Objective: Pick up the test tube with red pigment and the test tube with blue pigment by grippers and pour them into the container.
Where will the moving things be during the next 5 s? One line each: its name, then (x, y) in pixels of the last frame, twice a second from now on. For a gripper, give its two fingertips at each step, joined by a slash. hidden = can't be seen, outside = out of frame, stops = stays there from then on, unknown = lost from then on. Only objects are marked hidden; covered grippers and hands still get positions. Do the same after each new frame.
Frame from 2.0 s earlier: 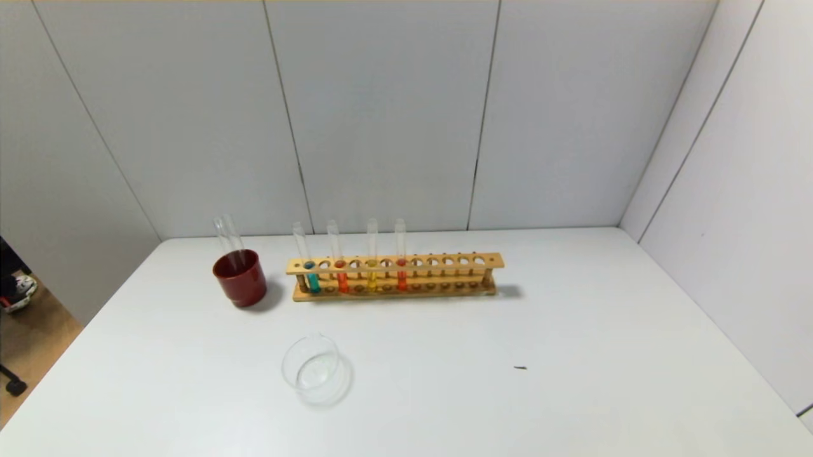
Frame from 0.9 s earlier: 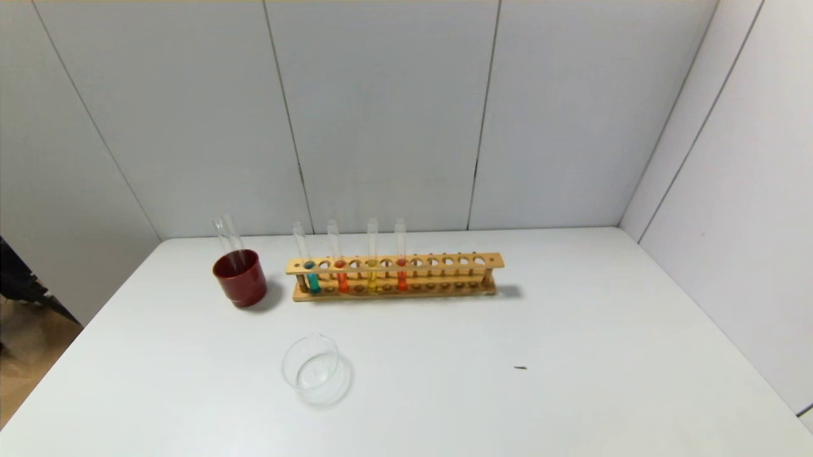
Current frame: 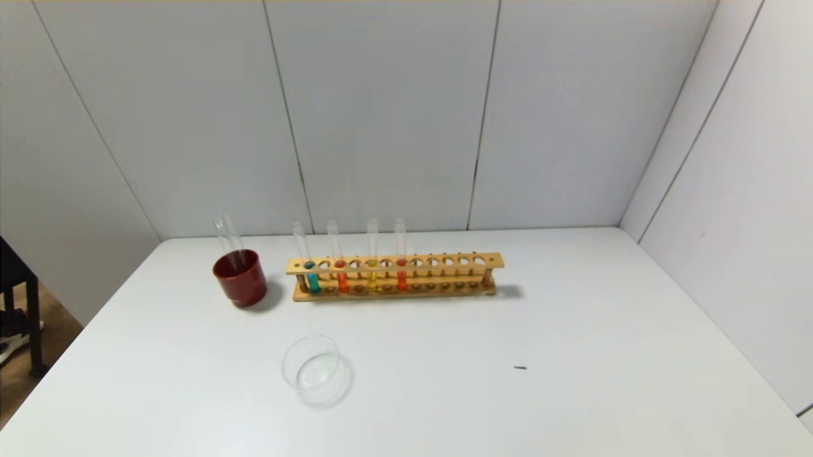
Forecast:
robot's left gripper: outside outside/(51, 446) (69, 268)/(141, 281) (167, 226)/(226, 233) (224, 228)/(275, 235) (254, 241)/(299, 247) (267, 248)/(311, 253) (272, 242)/(315, 247) (277, 241)/(309, 246) (289, 242)/(296, 243) (290, 240)/(297, 241)

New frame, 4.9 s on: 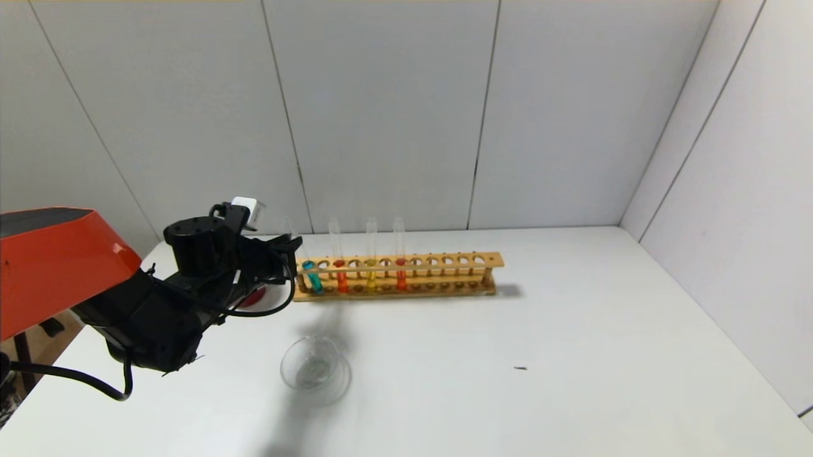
test tube with blue liquid: (304, 258) (303, 253) (305, 247) (305, 233) (304, 216) (297, 209) (279, 238) (258, 284) (248, 322) (241, 350) (237, 362)
robot's left gripper: (289, 240)/(296, 241) (293, 238)/(300, 239) (302, 232)/(309, 234) (301, 217)/(309, 219) (300, 200)/(308, 201) (295, 184)/(303, 186) (278, 215)/(286, 218) (259, 254)/(268, 259) (258, 300)/(265, 306) (259, 324)/(265, 332) (267, 337)/(272, 346)

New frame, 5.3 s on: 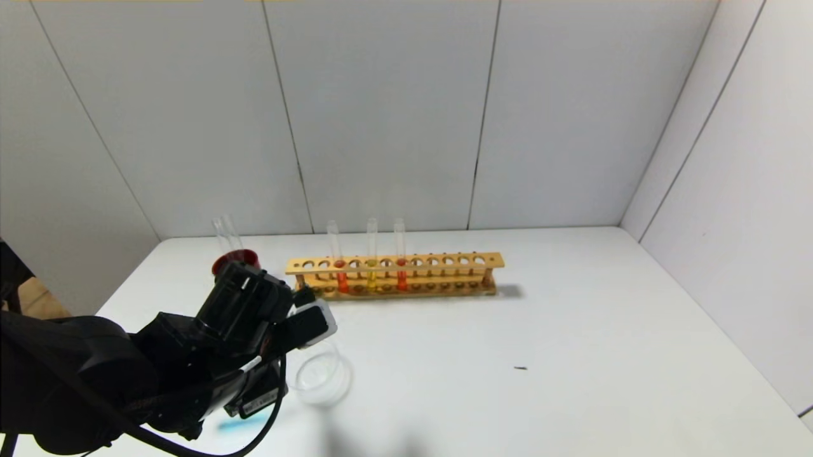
test tube with blue liquid: (235, 368) (230, 373) (235, 367) (239, 363) (242, 360) (241, 356) (236, 354) (234, 354) (235, 353) (236, 352) (246, 353)

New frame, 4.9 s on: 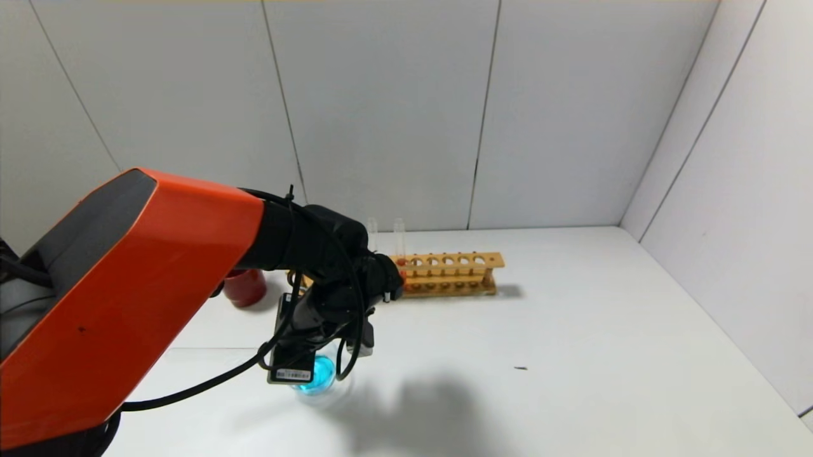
test tube with blue liquid: (245, 354) (247, 348) (234, 348) (220, 364) (207, 321) (195, 263) (222, 226) (232, 214) (237, 216) (236, 223) (235, 241)
robot's left gripper: (279, 350)/(278, 360) (278, 344)/(277, 354) (273, 342)/(272, 353) (261, 339)/(265, 350) (221, 292)/(229, 299) (201, 235)/(211, 239) (221, 205)/(230, 207) (228, 189)/(236, 189) (227, 195)/(236, 194) (224, 195)/(233, 193) (227, 212)/(235, 211)

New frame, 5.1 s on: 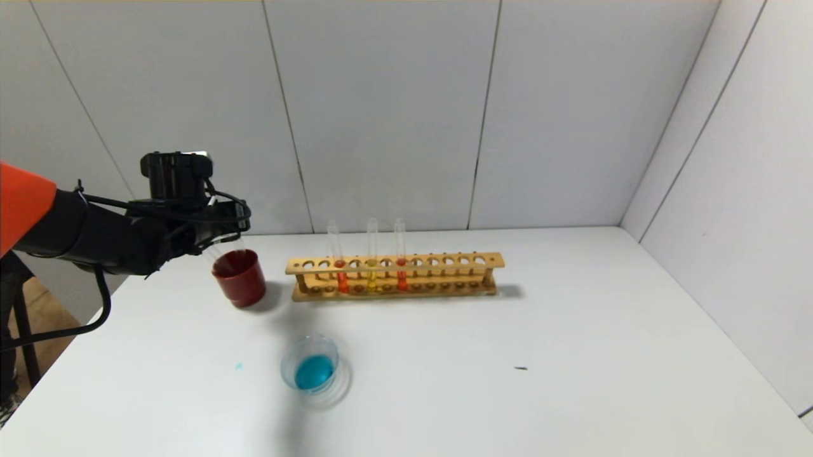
test tube with blue liquid: (235, 244) (233, 252) (226, 260) stops
robot's left gripper: (227, 214)/(235, 213) (226, 223)/(234, 222) (216, 219)/(242, 215) (196, 210)/(252, 202) (220, 197)/(283, 195) (253, 209)/(317, 211) (286, 221)/(343, 223) (310, 233)/(362, 235) (310, 241)/(360, 243) (306, 238)/(355, 239) (308, 234)/(357, 235)

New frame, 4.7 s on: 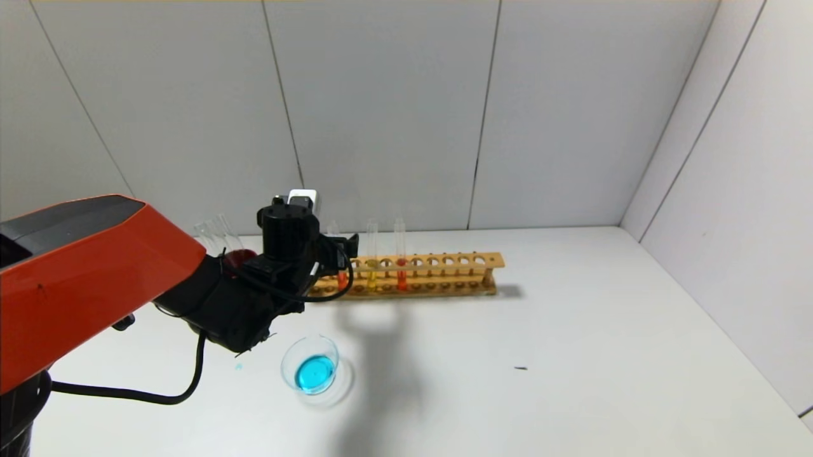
test tube with red liquid: (338, 256) (338, 256) (338, 256) (338, 255) (335, 246) (328, 226) (317, 202) (291, 213) (254, 276) (235, 328) (230, 359)
robot's left gripper: (306, 237)/(356, 238) (315, 234)/(355, 235) (337, 236)/(345, 236) (337, 235)/(345, 235) (336, 230)/(343, 231) (327, 204)/(335, 204) (315, 175)/(324, 175) (288, 178)/(298, 179) (252, 247)/(262, 251) (241, 311)/(249, 319) (251, 340)/(256, 350)

